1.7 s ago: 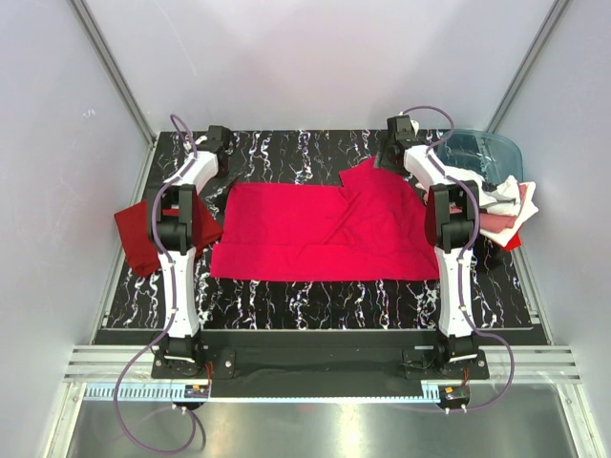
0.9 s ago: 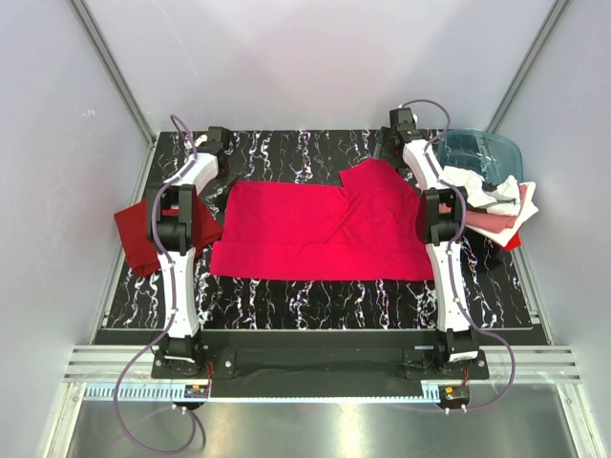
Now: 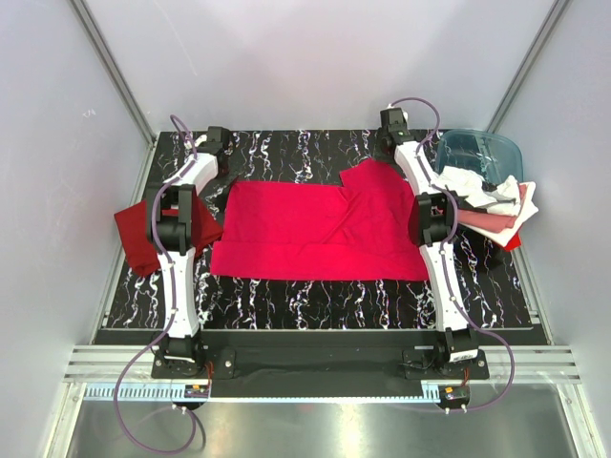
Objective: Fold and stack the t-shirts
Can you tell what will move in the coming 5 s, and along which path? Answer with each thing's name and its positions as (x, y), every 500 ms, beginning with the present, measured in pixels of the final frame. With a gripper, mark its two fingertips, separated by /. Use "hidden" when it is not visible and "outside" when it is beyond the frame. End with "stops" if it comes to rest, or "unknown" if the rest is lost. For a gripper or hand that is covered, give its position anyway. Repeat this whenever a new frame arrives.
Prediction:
bright pink-red t-shirt: (329, 228) (329, 228) (329, 228) (329, 228) (328, 229) (327, 235) (327, 240) stops
robot's left gripper: (233, 182)/(233, 182) (235, 182)/(235, 182) (233, 187)/(233, 187) (228, 186)/(228, 186) (228, 189)/(228, 189) (222, 199)/(222, 199) (221, 207)/(221, 207) (210, 230)/(220, 217) (213, 233)/(224, 220) (228, 234)/(238, 223) (254, 227)/(263, 217)
robot's right gripper: (378, 159)/(387, 160) (382, 159)/(382, 159) (389, 158)/(389, 158) (400, 153)/(400, 153) (409, 162)/(409, 162) (413, 185)/(413, 185) (412, 195)/(412, 195) (415, 228)/(430, 234) (384, 212)/(402, 218) (361, 218)/(379, 222) (366, 216)/(385, 219)

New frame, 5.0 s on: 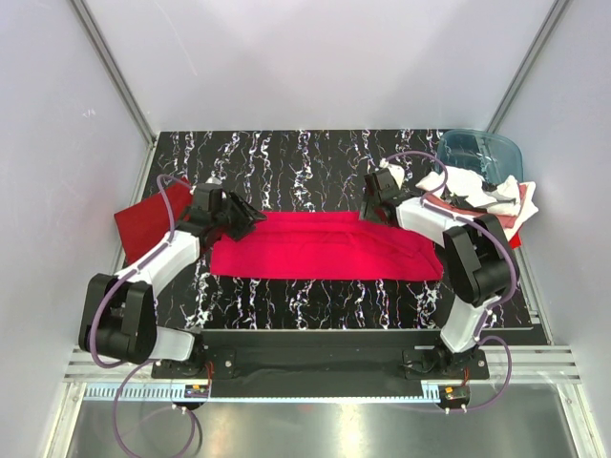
robot's left gripper: (256, 227)/(265, 217) (257, 225)/(266, 216) (257, 226)/(266, 217) (274, 225)/(286, 218) (313, 227)/(325, 225) (348, 233)/(361, 236) (362, 239)/(375, 244) (368, 245)/(370, 246) (365, 256)/(365, 256) (364, 260)/(369, 264) (365, 260)/(370, 264)
robot's right gripper: (367, 216)/(385, 219) (376, 222)/(376, 222) (364, 235)/(365, 235) (359, 245)/(377, 247) (370, 233)/(376, 234) (404, 232)/(404, 232) (408, 235)/(408, 235) (417, 235)/(417, 235) (417, 235)/(417, 235) (407, 238)/(412, 242) (397, 242)/(401, 245)

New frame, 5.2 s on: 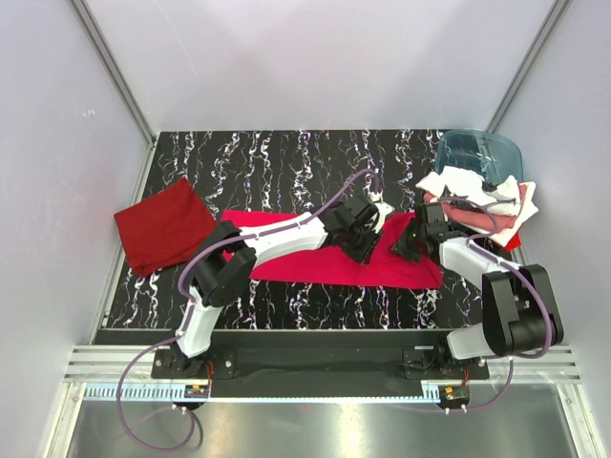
robot's left gripper: (364, 257)/(369, 261) (360, 253)/(365, 256) (344, 242)/(349, 244) (334, 233)/(338, 233) (330, 234)/(335, 234) (328, 236)/(332, 236) (327, 236)/(331, 237) (337, 237)/(341, 238) (339, 239)/(343, 239) (340, 239)/(344, 240) (312, 227)/(316, 227)
robot's right gripper: (390, 249)/(394, 252) (388, 247)/(401, 255) (394, 234)/(407, 242) (399, 243)/(401, 243) (406, 244)/(406, 244) (404, 253)/(419, 264) (400, 238)/(400, 238) (398, 251)/(398, 251) (400, 270)/(400, 270) (404, 256)/(405, 256) (402, 224)/(402, 224)

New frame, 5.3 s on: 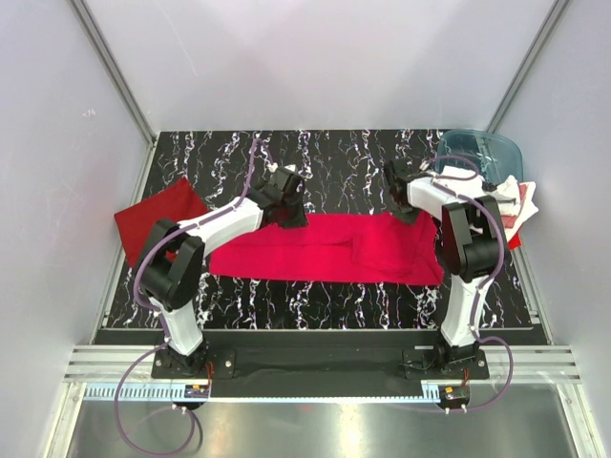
bright pink-red t-shirt: (327, 247) (338, 242) (338, 242) (336, 239) (331, 229) (330, 222) (330, 222) (329, 218) (326, 215) (331, 237) (319, 246)
robot's left gripper: (303, 225)/(307, 224) (274, 221)/(280, 219) (249, 217)/(263, 211) (241, 224)/(253, 217) (230, 219)/(239, 211) (231, 222)/(240, 214) (232, 222)/(242, 215) (240, 225)/(250, 219) (275, 250)/(287, 246) (309, 292)/(323, 290) (268, 302)/(293, 295)
robot's right gripper: (408, 223)/(408, 223) (419, 219)/(419, 219) (392, 207)/(400, 213) (383, 213)/(390, 217) (371, 194)/(382, 200) (374, 195)/(389, 203) (399, 223)/(401, 224) (386, 203)/(387, 204) (369, 176)/(371, 177) (339, 180)/(342, 181) (327, 181)/(337, 183)

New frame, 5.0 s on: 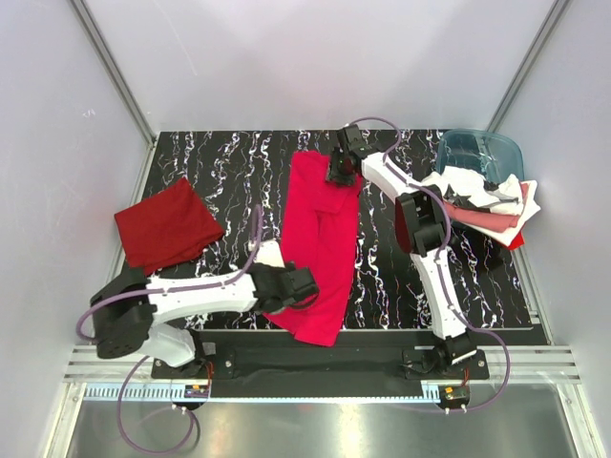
bright pink-red t-shirt: (318, 247) (317, 248) (317, 248) (317, 242) (318, 230) stops
robot's left gripper: (267, 300)/(292, 293) (260, 266)/(290, 258) (283, 234)/(309, 224) (275, 233)/(301, 222) (275, 233)/(300, 222) (274, 233)/(301, 225) (257, 281)/(282, 277) (265, 302)/(285, 302) (272, 305)/(288, 305) (277, 308)/(286, 308) (282, 310)/(282, 310)
robot's right gripper: (327, 182)/(338, 185) (336, 190)/(355, 194) (347, 196)/(366, 201) (345, 170)/(348, 171) (341, 155)/(358, 163) (350, 202)/(376, 210) (357, 275)/(376, 280) (353, 296)/(367, 297) (350, 307)/(364, 309) (348, 313)/(357, 313) (353, 314)/(353, 314)

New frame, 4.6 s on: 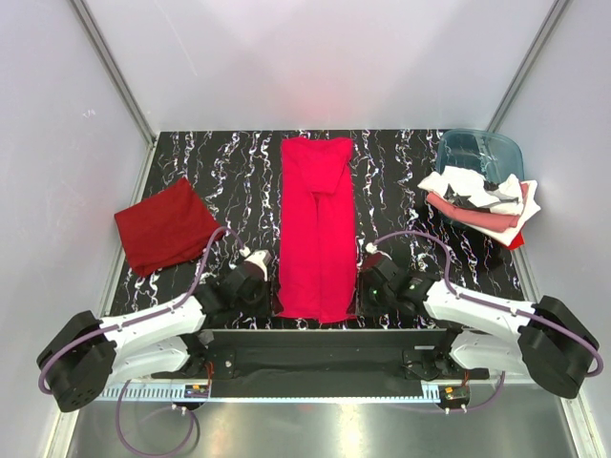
bright pink-red t-shirt: (318, 230) (318, 230) (318, 212) (316, 200) stops
robot's left gripper: (278, 309)/(284, 309) (282, 310)/(282, 310) (286, 271)/(286, 271) (278, 216)/(278, 216) (280, 201)/(280, 201) (275, 195)/(297, 184) (278, 229)/(301, 219) (277, 226)/(283, 223) (261, 212)/(261, 212) (261, 213)/(261, 213) (278, 227)/(278, 227)
robot's right gripper: (349, 313)/(357, 313) (353, 314)/(353, 314) (344, 273)/(344, 273) (349, 225)/(349, 225) (351, 207)/(351, 207) (341, 186)/(363, 191) (353, 211)/(372, 218) (351, 216)/(363, 220) (369, 200)/(369, 200) (363, 208)/(363, 208) (351, 220)/(351, 220)

